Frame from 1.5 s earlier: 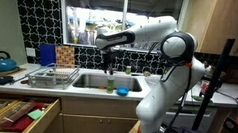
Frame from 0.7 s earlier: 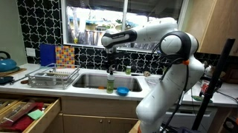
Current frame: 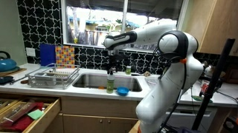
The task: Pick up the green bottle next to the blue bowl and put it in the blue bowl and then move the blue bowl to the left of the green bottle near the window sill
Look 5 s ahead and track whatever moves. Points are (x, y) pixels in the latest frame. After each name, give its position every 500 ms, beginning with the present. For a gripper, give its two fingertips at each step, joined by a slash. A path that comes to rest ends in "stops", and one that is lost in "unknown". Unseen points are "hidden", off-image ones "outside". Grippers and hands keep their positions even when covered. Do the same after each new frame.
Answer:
green soap bottle: (110, 83) (110, 83) (110, 83) (111, 83) (114, 80) (117, 77) (120, 77) (122, 81) (123, 83) stops
gripper: (116, 72)/(109, 74) (117, 74)/(109, 77) (117, 75)/(109, 77) (115, 77)/(109, 79) (114, 76)/(108, 77) (118, 69)/(113, 70) (125, 70)/(120, 72) (127, 74)/(122, 76) (127, 77)/(122, 79) (128, 76)/(121, 78) (128, 72)/(120, 74)

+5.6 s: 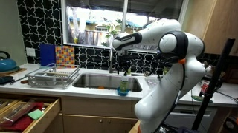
gripper: (127, 72)/(119, 74) (125, 74)/(117, 74) (126, 79)/(118, 78) (126, 80)/(117, 79) (129, 82)/(120, 82) (131, 83)/(124, 83) (130, 83)/(124, 84) (129, 85)/(125, 85) (129, 87)/(126, 87) (129, 88)/(126, 88) (128, 89)/(126, 89)

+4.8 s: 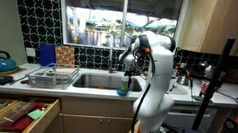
green soap bottle: (124, 84) (124, 84) (124, 84) (124, 83) (124, 82) (124, 79) (124, 76) (123, 74) (123, 74) (123, 73) (122, 71)
blue bowl: (123, 91) (123, 91) (123, 91) (123, 91) (122, 90) (122, 87) (123, 83) (122, 81) (123, 80) (124, 79) (122, 77)
gripper: (128, 88)/(125, 88) (128, 89)/(126, 89) (127, 89)/(126, 89) (126, 89)/(126, 89) (125, 89)/(125, 89) (126, 86)/(126, 86) (128, 83)/(127, 83) (126, 83)/(126, 83) (127, 81)/(127, 81) (128, 81)/(128, 81) (126, 78)/(126, 78)

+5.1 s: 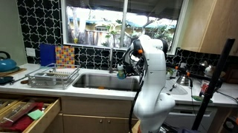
gripper: (125, 78)/(125, 78) (126, 78)/(126, 77) (126, 78)/(126, 78) (124, 77)/(124, 77) (123, 76)/(123, 76) (123, 75)/(123, 75) (123, 75)/(123, 75) (122, 74)/(122, 73) (122, 74)/(122, 70) (123, 73)/(123, 69) (126, 73)/(125, 68)

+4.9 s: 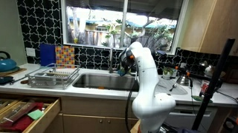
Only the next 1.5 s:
gripper: (125, 73)/(124, 68) (129, 72)/(126, 67) (133, 71)/(128, 67) (133, 69)/(127, 67)

